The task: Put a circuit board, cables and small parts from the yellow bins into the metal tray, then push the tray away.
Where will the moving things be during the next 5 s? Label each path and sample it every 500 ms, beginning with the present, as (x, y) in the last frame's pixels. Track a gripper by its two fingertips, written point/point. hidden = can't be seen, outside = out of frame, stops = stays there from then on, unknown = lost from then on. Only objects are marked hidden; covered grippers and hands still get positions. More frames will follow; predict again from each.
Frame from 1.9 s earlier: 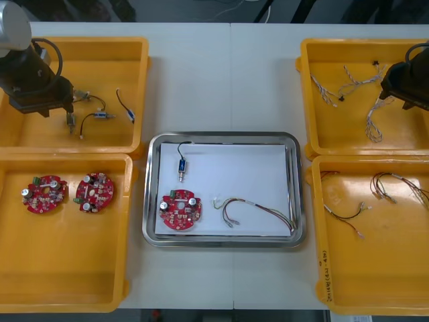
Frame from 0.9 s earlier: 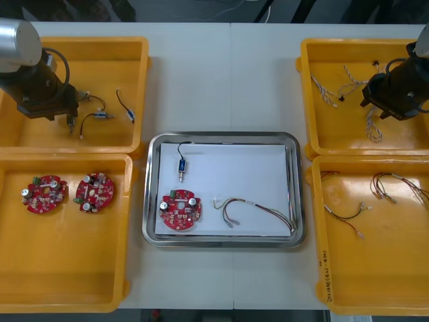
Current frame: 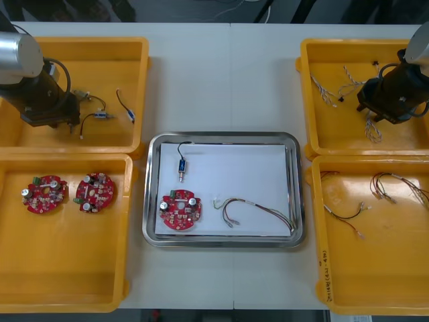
twisted white cable: (375, 117) (374, 120) (378, 113) (379, 95) (355, 91) (319, 97) (287, 108) (273, 136) (259, 164) (251, 170) (248, 169)
small brass solenoid: (70, 117) (68, 118) (65, 118) (57, 110) (64, 103) (82, 99) (98, 96) (101, 98) (104, 100) stops
robot's left gripper: (79, 123)/(59, 127) (73, 125)/(68, 126) (72, 127)/(66, 128) (63, 115)/(56, 116) (65, 107)/(58, 106) (83, 102)/(76, 102) (107, 103)/(100, 103) (111, 105)/(104, 105) stops
robot's right gripper: (358, 112)/(372, 121) (365, 118)/(365, 118) (373, 111)/(374, 111) (381, 93)/(381, 93) (354, 71)/(355, 71) (317, 80)/(317, 80) (282, 108)/(282, 107) (266, 145)/(266, 144) (258, 168)/(259, 168) (253, 173)/(254, 172) (253, 176)/(255, 164)

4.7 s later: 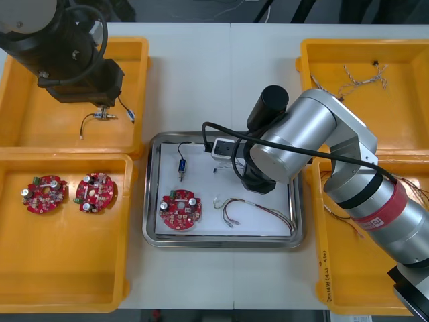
small brass solenoid: (105, 100) (105, 100) (107, 100) (112, 100) (117, 100) (132, 107) (160, 125) (179, 148) (186, 164) hidden hidden
robot's left gripper: (111, 105)/(104, 105) (111, 105)/(104, 105) (111, 105)/(104, 105) (114, 106)/(107, 106) (115, 106)/(108, 106) (136, 104)/(129, 105) (169, 112)/(162, 113) (182, 158)/(175, 158) (191, 170)/(185, 170) (199, 166)/(193, 166) (199, 167)/(193, 167)
robot's right gripper: (253, 171)/(253, 170) (253, 179)/(258, 159) (258, 182)/(262, 162) (263, 165)/(269, 144) (293, 127)/(306, 106) (348, 126)/(370, 115) (399, 142)/(425, 137) (405, 154)/outside (413, 169)/outside (410, 170)/outside (410, 172)/outside

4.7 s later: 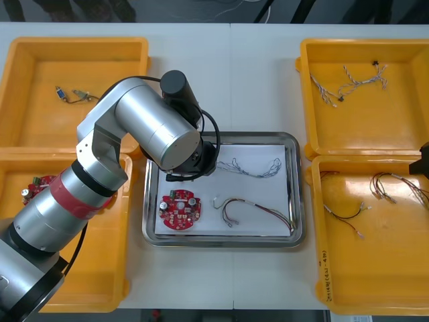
robot's left gripper: (200, 167)/(194, 167) (205, 167)/(187, 167) (206, 167)/(186, 166) (188, 158)/(166, 159) (157, 133)/(134, 136) (121, 107)/(98, 112) (86, 113)/(62, 119) (46, 140)/(20, 145) (32, 164)/(6, 167) stops
robot's right gripper: (410, 171)/outside (409, 171)/outside (408, 173)/outside (408, 173)/outside (405, 174)/outside (382, 181)/(406, 182) (347, 174)/(368, 169) (310, 185)/(329, 173) (267, 201)/(283, 183) (233, 232)/(245, 209) (228, 240)/(234, 216)

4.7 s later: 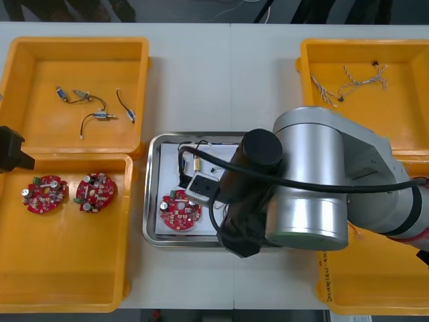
robot's right gripper: (230, 237)/(240, 214) (226, 246)/(230, 221) (224, 267)/(225, 242) (218, 266)/(220, 241) (214, 268)/(215, 243) (217, 262)/(218, 238) (218, 258)/(218, 234) (218, 255)/(219, 232) (220, 250)/(221, 227) (221, 249)/(222, 229) (222, 242)/(222, 235)

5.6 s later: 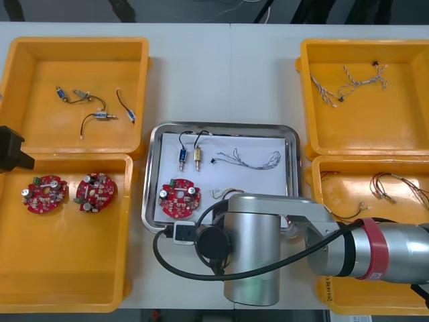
twisted white cable: (247, 161) (250, 148) (252, 135) (251, 124) (249, 116) (248, 104) (248, 95) (246, 86) (243, 80) (244, 72) (245, 63)
small brass solenoid: (198, 152) (200, 140) (203, 129) (203, 120) (201, 112) (201, 100) (202, 90) (200, 80) (198, 74) (199, 67) (201, 58)
metal tray: (223, 180) (226, 166) (229, 152) (230, 141) (228, 133) (227, 121) (227, 110) (225, 100) (224, 94) (224, 86) (225, 76)
round red circuit board: (180, 199) (184, 187) (189, 175) (190, 164) (188, 155) (188, 142) (188, 131) (186, 121) (184, 115) (185, 106) (187, 96)
small blue solenoid: (183, 153) (186, 142) (189, 132) (189, 122) (187, 113) (187, 102) (188, 91) (187, 82) (185, 76) (186, 69) (187, 60)
multicoloured wire harness: (250, 202) (253, 187) (257, 172) (257, 160) (254, 151) (254, 139) (253, 128) (251, 119) (248, 112) (249, 103) (249, 95)
robot's right gripper: (222, 236)/(222, 229) (229, 223)/(229, 216) (233, 209)/(233, 202) (234, 192)/(234, 187) (231, 183)/(231, 177) (230, 169)/(230, 163) (231, 158)/(231, 153) (227, 147)/(227, 142) (224, 139)/(224, 134) (225, 129)/(225, 125) (226, 120)/(226, 115)

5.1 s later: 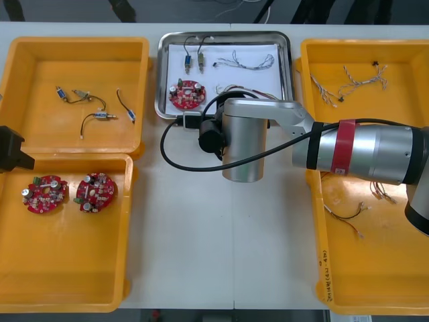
robot's right gripper: (226, 118)/(226, 113) (225, 113)/(225, 108) (226, 118)/(227, 98) (225, 124)/(228, 103) (232, 147)/(235, 125) (239, 161)/(251, 139) (266, 137)/(288, 121) (344, 141)/(369, 133) (382, 160)/(408, 159) (402, 185)/(428, 186) (405, 184)/outside

